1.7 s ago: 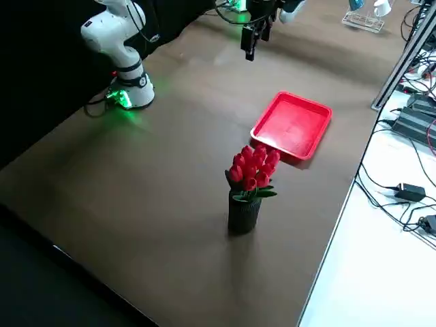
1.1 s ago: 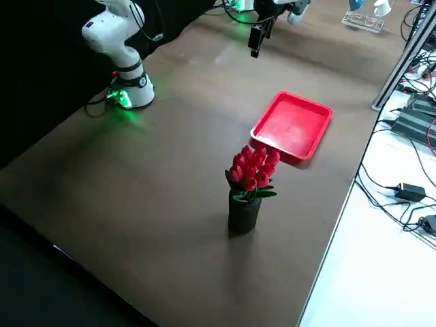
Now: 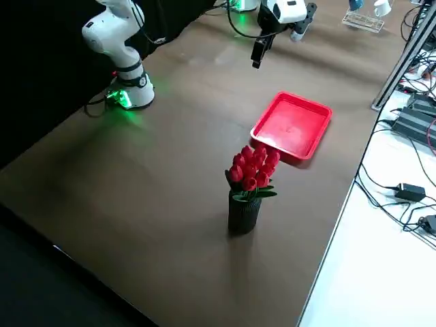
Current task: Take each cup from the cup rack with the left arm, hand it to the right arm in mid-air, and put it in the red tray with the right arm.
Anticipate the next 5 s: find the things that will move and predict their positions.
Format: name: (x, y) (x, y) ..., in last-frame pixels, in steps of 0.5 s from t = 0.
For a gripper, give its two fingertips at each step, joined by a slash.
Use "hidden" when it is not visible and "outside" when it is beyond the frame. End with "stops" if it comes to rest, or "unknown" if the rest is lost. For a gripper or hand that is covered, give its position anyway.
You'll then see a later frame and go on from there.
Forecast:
robot's left gripper: outside (348, 0)/outside (346, 1)/outside (347, 0)/outside outside outside outside outside outside outside outside
robot's right gripper: (256, 66)/(266, 49) (256, 67)/(266, 49) (255, 67)/(266, 49) (255, 66)/(266, 49) (255, 67)/(265, 49) (254, 66)/(265, 49) (252, 67)/(262, 49) (260, 58)/(271, 37) (279, 37)/(291, 11) (306, 11)/outside outside

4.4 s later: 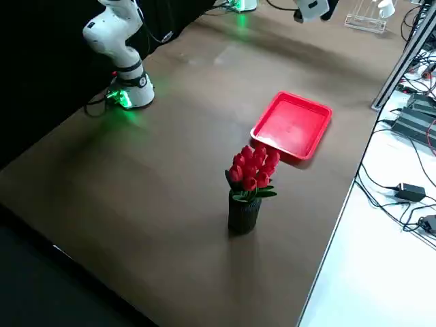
blue mug: hidden hidden hidden hidden hidden hidden hidden hidden (301, 56) (295, 73) (287, 97)
robot's right gripper: (301, 17)/outside outside outside outside outside outside outside outside (315, 23)/(316, 21) (286, 81)/(287, 80) (273, 108)/(274, 107)

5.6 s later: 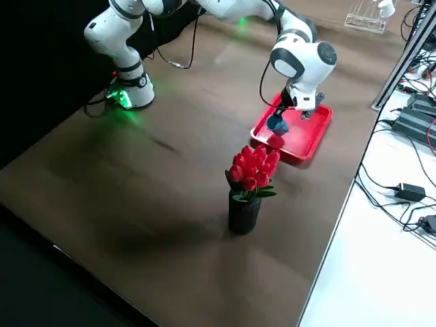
blue mug: (277, 125) (278, 127) (279, 130) stops
white mug: (386, 8) (386, 8) (387, 8) (387, 8) (389, 5) (391, 3) (392, 1) hidden hidden hidden hidden
robot's left gripper: outside (377, 4)/outside (377, 4)/outside (376, 5)/outside (379, 6)/(393, 1) (380, 5)/(394, 1) outside outside outside outside outside
robot's right gripper: (275, 114)/(276, 113) (274, 117)/(274, 116) (272, 121)/(275, 118) (274, 123)/(282, 112) (283, 116)/(293, 102) (282, 89)/(292, 74) (280, 57)/(291, 40) (278, 49)/(291, 29) (282, 42)/(295, 20) (296, 19)/outside (311, 7)/outside

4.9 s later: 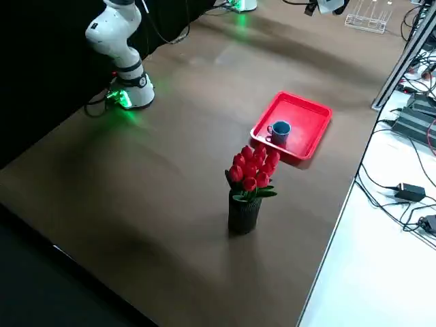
robot's right gripper: (310, 9)/outside outside outside outside outside outside outside outside (326, 13)/(327, 10) (297, 81)/(298, 79) (292, 106)/(293, 104)

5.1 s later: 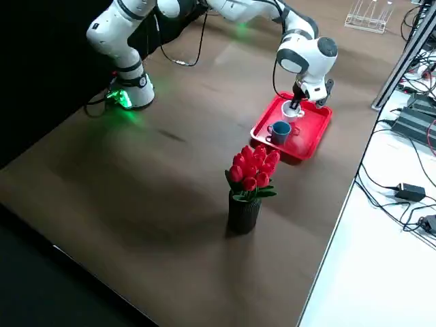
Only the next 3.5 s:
robot's right gripper: (291, 107)/(292, 106) (291, 110)/(294, 102) (293, 109)/(300, 94) (287, 100)/(296, 84) (273, 62)/(286, 45) (252, 52)/(267, 35) (237, 43)/(254, 26) (233, 40)/(250, 25)

